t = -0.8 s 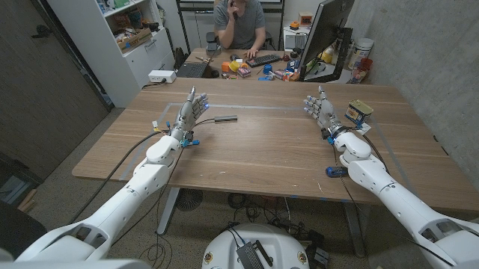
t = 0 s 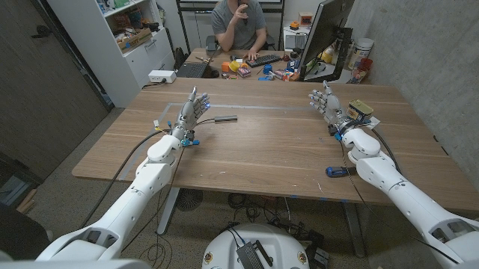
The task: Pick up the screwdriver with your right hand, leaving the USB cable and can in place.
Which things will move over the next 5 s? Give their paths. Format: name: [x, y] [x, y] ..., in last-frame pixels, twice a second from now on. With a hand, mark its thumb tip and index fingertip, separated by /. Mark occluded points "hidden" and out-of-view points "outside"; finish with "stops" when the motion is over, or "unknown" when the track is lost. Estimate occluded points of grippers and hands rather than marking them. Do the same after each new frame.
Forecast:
blue and black screwdriver: [350, 171] [350, 171] [350, 171] [350, 171] [350, 171] [350, 171] [350, 171] [350, 171] [352, 172] [356, 169] [358, 131]
left robot hand: [195, 87]/[207, 94] [198, 84]/[209, 92] [204, 81]/[215, 90] [212, 78]/[222, 87] [215, 78]/[225, 88] [218, 79]/[227, 89] [221, 79]/[230, 90] stops
right robot hand: [325, 82]/[313, 91] [327, 90]/[327, 91] [332, 107]/[338, 99] [332, 129]/[341, 113] [332, 144]/[339, 125] [332, 159]/[337, 137] [332, 174]/[335, 149] [338, 181]/[334, 159] [340, 180]/[337, 164] [344, 174]/[343, 159] [345, 134]/[349, 118]
human hand on the left: [242, 7]/[248, 5] [240, 7]/[245, 5] [238, 6]/[243, 4] [234, 6]/[238, 3] stops

